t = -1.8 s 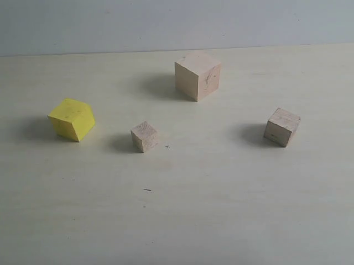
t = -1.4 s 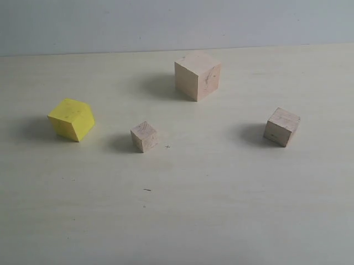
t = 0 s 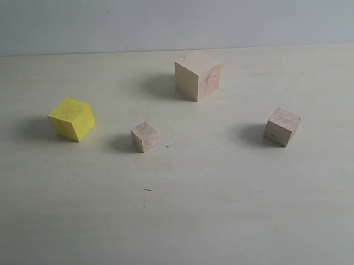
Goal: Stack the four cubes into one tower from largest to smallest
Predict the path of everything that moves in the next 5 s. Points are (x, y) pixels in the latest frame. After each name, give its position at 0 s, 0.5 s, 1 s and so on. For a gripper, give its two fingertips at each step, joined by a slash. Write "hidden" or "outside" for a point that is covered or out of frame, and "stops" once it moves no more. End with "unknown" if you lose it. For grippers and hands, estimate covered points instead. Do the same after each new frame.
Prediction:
large wooden cube: (198, 75) (198, 75) (198, 75) (198, 75) (198, 75) (198, 75) (198, 75) (202, 70) (200, 50) (209, 53) (228, 79)
robot's right gripper: outside outside outside outside (213, 61)/(253, 48) (190, 61)/(224, 45) (182, 81)/(212, 65) (185, 79)/(212, 69) (184, 48)/(218, 39) (189, 53)/(226, 41) (205, 76)/(246, 71)

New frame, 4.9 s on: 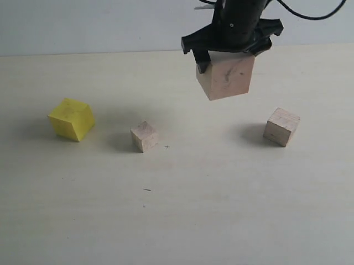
large wooden cube: (225, 71) (215, 106) (197, 142) (189, 159) (186, 159) stops
robot's right gripper: (201, 69)/(242, 61) (196, 100)/(239, 97) (169, 140)/(215, 137) (167, 157)/(211, 156) (161, 154)/(205, 155) (162, 156)/(206, 156) (157, 157)/(207, 155) (150, 133)/(204, 132) (144, 128)/(200, 113) (148, 139)/(200, 115) (86, 113)/(137, 80)

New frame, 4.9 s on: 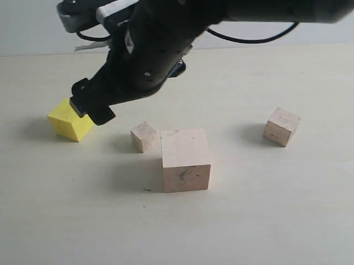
yellow cube: (72, 119) (72, 119) (72, 119) (72, 119) (72, 118) (82, 97) (110, 35) (113, 15) (137, 22) (175, 47) (186, 74)
robot's right gripper: (97, 116)/(149, 85) (54, 110)/(103, 85) (50, 114)/(91, 92) (53, 125)/(88, 99) (60, 130)/(85, 107) (64, 103)/(91, 89) (93, 35)/(127, 23) (88, 7)/outside (120, 20)/(157, 6) (155, 41)/(194, 26) (180, 88)/(220, 79)

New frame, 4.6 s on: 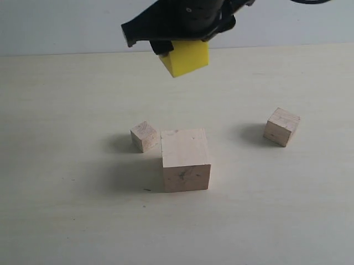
yellow cube: (183, 51) (187, 80) (191, 106) (192, 121) (190, 128) (190, 131) (190, 134) (189, 135) (188, 134) stops
robot's right gripper: (161, 50)/(201, 37) (180, 97)/(220, 88) (174, 113)/(215, 105) (173, 122)/(214, 119) (167, 126)/(207, 125) (170, 136)/(209, 136) (168, 135)/(208, 136) (163, 132)/(202, 131) (165, 135)/(204, 133) (164, 139)/(202, 135) (164, 142)/(203, 138)

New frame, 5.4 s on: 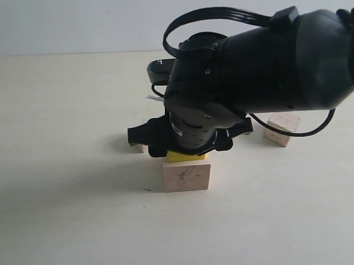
medium wooden cube: (282, 127) (282, 127) (282, 127) (282, 127) (282, 127) (282, 127) (282, 127) (282, 127) (283, 127) (291, 106) (294, 70)
robot's right gripper: (164, 145)/(204, 142) (159, 131)/(209, 129) (165, 92)/(222, 86) (206, 78)/(264, 57) (272, 76)/(322, 56) (277, 120)/(314, 103) (275, 113)/(300, 98) (269, 130)/(292, 114) (271, 135)/(288, 123) (273, 114)/(294, 104) (277, 71)/(306, 63)

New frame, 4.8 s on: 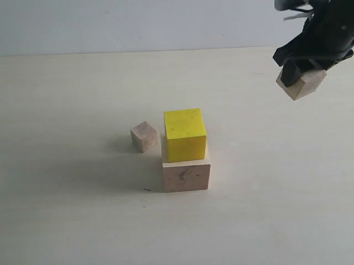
medium wooden cube: (301, 78) (277, 57) (248, 80) (219, 103) (206, 102) (195, 97) (186, 93) (186, 104) (189, 109) (192, 113) (195, 116)
robot's right gripper: (282, 83)/(309, 75) (254, 58)/(289, 53) (215, 70)/(252, 62) (189, 108)/(228, 99) (155, 102)/(195, 95) (152, 104)/(190, 99) (163, 97)/(200, 94) (163, 108)/(199, 104) (163, 103)/(199, 100) (164, 107)/(200, 104) (172, 120)/(207, 116)

